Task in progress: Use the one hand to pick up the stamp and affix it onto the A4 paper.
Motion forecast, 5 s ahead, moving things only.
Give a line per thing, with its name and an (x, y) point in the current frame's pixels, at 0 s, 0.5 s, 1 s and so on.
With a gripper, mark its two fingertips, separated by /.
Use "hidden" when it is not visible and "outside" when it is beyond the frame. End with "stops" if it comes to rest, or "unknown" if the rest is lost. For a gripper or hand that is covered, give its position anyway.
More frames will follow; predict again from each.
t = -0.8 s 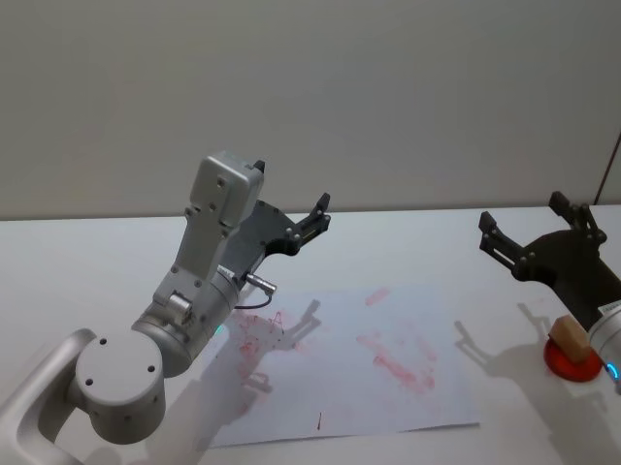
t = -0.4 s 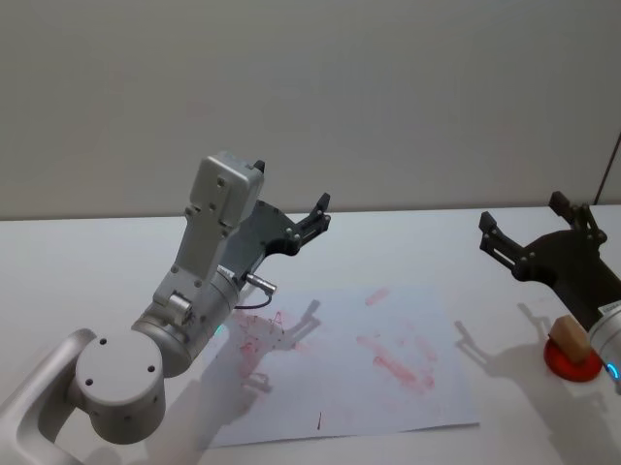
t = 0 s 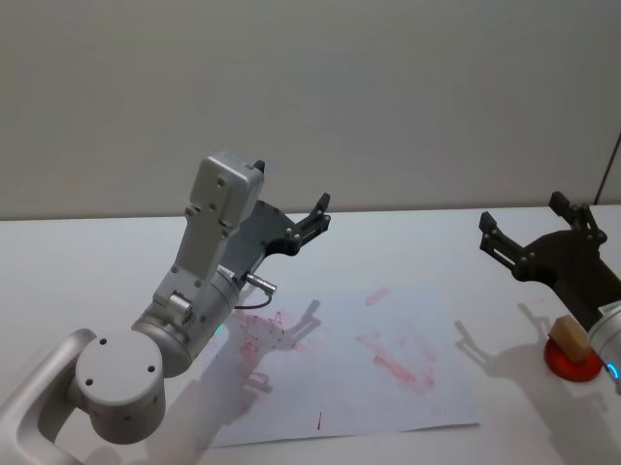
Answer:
wooden stamp: (572, 340) (572, 340) (572, 340) (572, 340) (572, 340) (572, 340) (568, 335) (559, 321) (550, 307) (514, 297) (438, 290)
robot's right gripper: (484, 222)/(550, 202) (497, 229)/(563, 210) (564, 273)/outside (585, 322)/outside (574, 352)/outside (549, 347)/(608, 328) (543, 337)/(585, 322) (554, 331)/(569, 325) (555, 320)/(568, 315) (507, 277)/(519, 271) (425, 274)/(436, 267)

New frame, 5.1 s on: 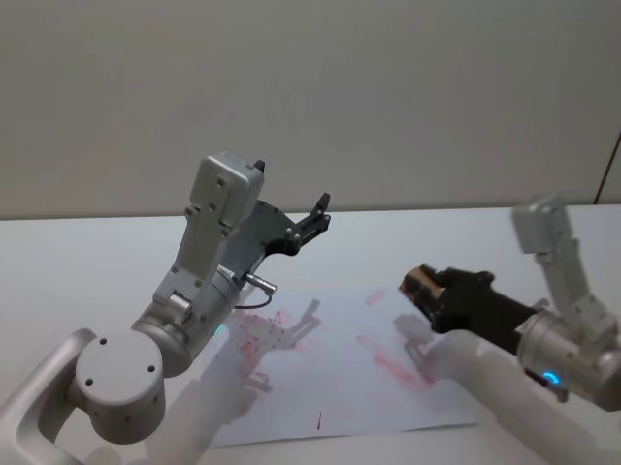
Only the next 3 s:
wooden stamp: (423, 289) (391, 328) (385, 330) (401, 267) (483, 240) (567, 274) (589, 310)
robot's right gripper: (411, 283)/(421, 276) (378, 324)/(387, 316) (372, 327)/(380, 319) (386, 262)/(396, 255) (474, 225)/(486, 220) (559, 265)/(572, 261) (578, 309)/(591, 304)

